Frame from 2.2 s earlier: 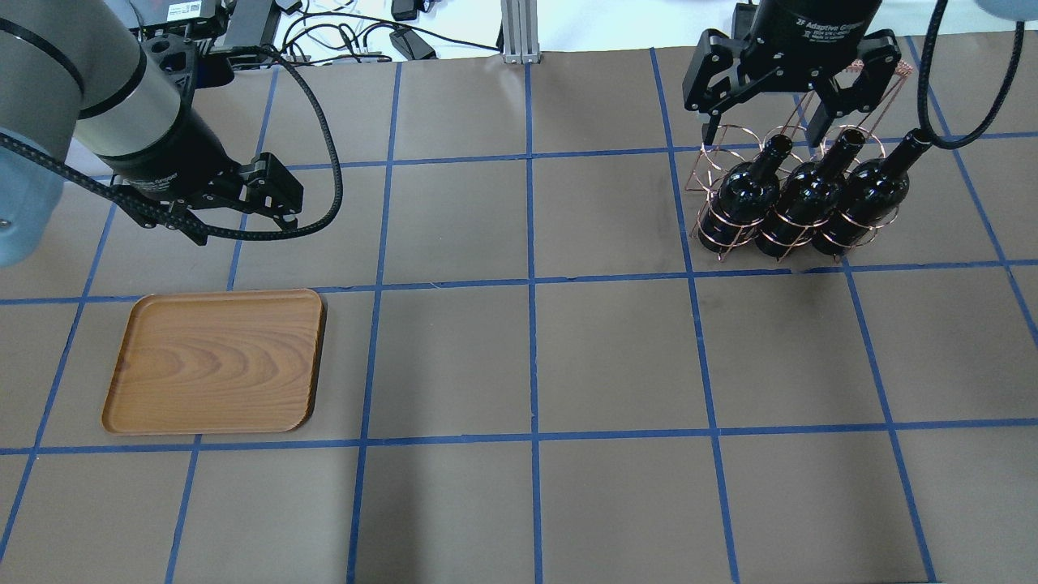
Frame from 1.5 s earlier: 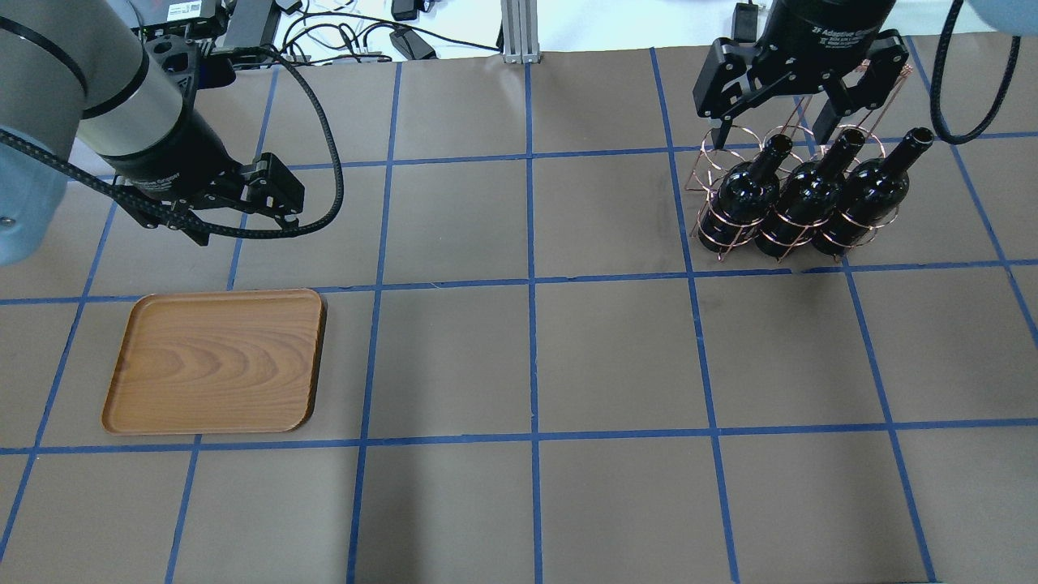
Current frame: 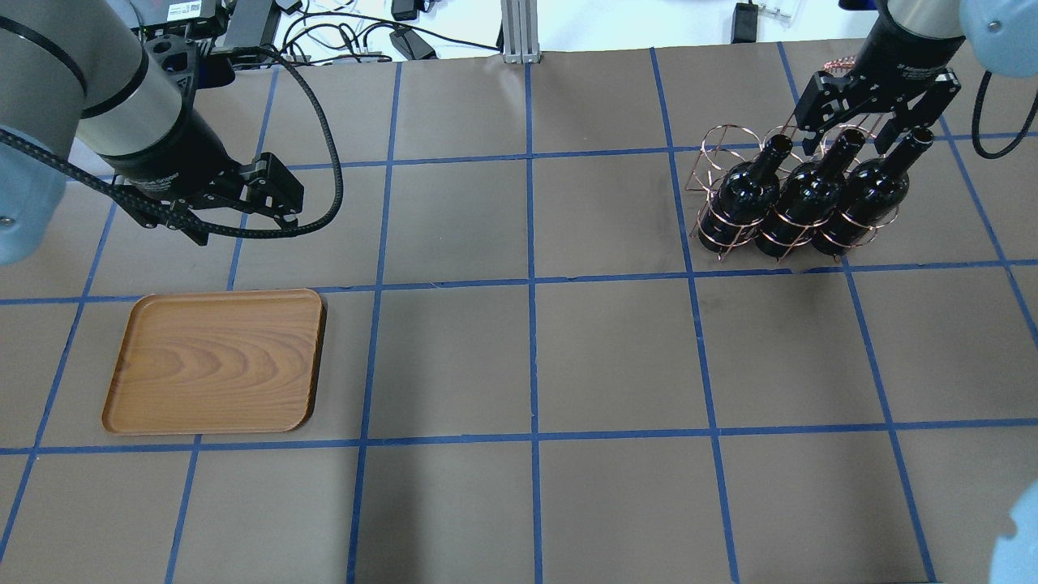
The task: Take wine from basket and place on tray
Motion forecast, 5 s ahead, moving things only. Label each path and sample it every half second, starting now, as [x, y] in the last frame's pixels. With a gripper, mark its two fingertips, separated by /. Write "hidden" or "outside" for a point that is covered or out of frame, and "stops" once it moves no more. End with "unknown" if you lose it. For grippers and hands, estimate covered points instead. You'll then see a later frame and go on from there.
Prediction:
dark wine bottle: [809, 195] [809, 195] [809, 195] [809, 195] [809, 195] [809, 195] [818, 185] [837, 171] [807, 181] [601, 256] [487, 296]
robot's left gripper: [212, 243]/[294, 234] [212, 243]/[294, 235] [212, 243]/[294, 234] [212, 242]/[294, 234] [211, 240]/[292, 232] [205, 233]/[287, 224] [201, 219]/[283, 210] [201, 214]/[283, 205] [205, 213]/[288, 204] [198, 208]/[283, 199] [182, 201]/[270, 192]
robot's right gripper: [810, 148]/[877, 147] [806, 154]/[870, 152] [810, 154]/[854, 152] [810, 169]/[847, 168] [812, 167]/[849, 165] [817, 173]/[842, 171] [832, 162]/[858, 159] [877, 115]/[907, 112] [814, 145]/[849, 145] [583, 218]/[615, 224] [465, 270]/[491, 278]

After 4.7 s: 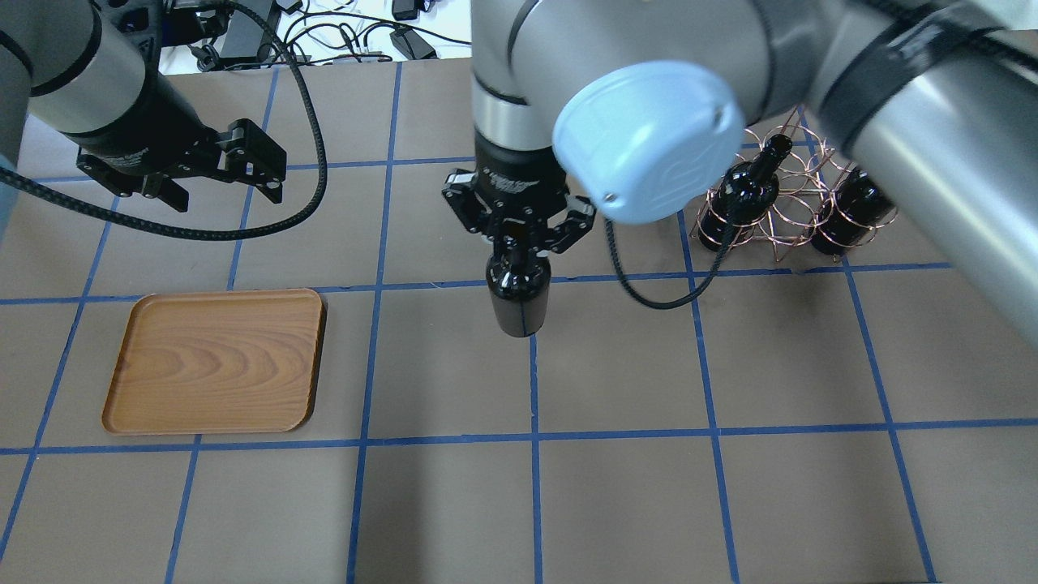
dark wine bottle: [517, 289] [467, 301] [446, 307] stops
robot's left gripper: [192, 206]/[278, 197] [179, 201]/[268, 192] [166, 209]/[257, 199] [172, 222]/[262, 211] [177, 227]/[266, 217] [173, 225]/[262, 216] [201, 228]/[286, 219] [298, 227]/[384, 229] [364, 239]/[445, 244] [392, 276]/[466, 284] [405, 290]/[467, 298]
robot's right gripper: [508, 253]/[536, 260] [444, 281]/[469, 290] [426, 289]/[448, 299] [408, 258]/[464, 279] [551, 185]/[630, 182] [701, 145]/[786, 131] [718, 147]/[807, 135] [720, 144]/[810, 133] [719, 145]/[809, 134] [722, 130]/[814, 120] [718, 137]/[808, 127]

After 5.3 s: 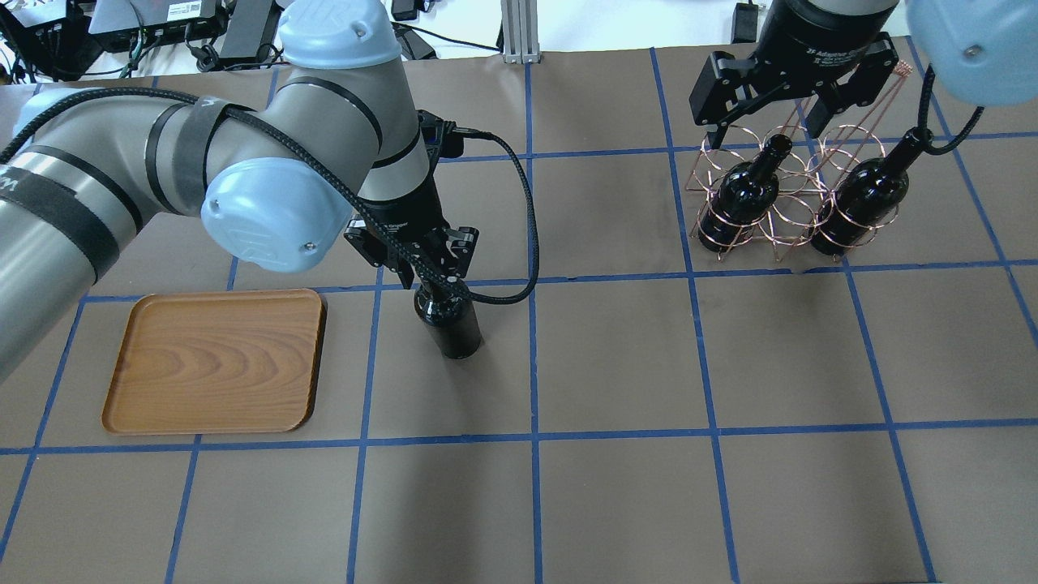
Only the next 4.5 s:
dark wine bottle: [448, 308] [446, 303] [393, 270] [279, 246] [185, 286] [183, 309] [181, 326] [179, 336] stops
robot's left gripper: [418, 294]/[458, 300] [428, 295]/[454, 298] [377, 245]/[404, 247] [219, 213]/[245, 215] [134, 260]/[158, 262] [126, 288]/[149, 290] [130, 302]/[153, 304] [98, 291]/[148, 294] [74, 227]/[158, 230] [135, 207]/[222, 204]

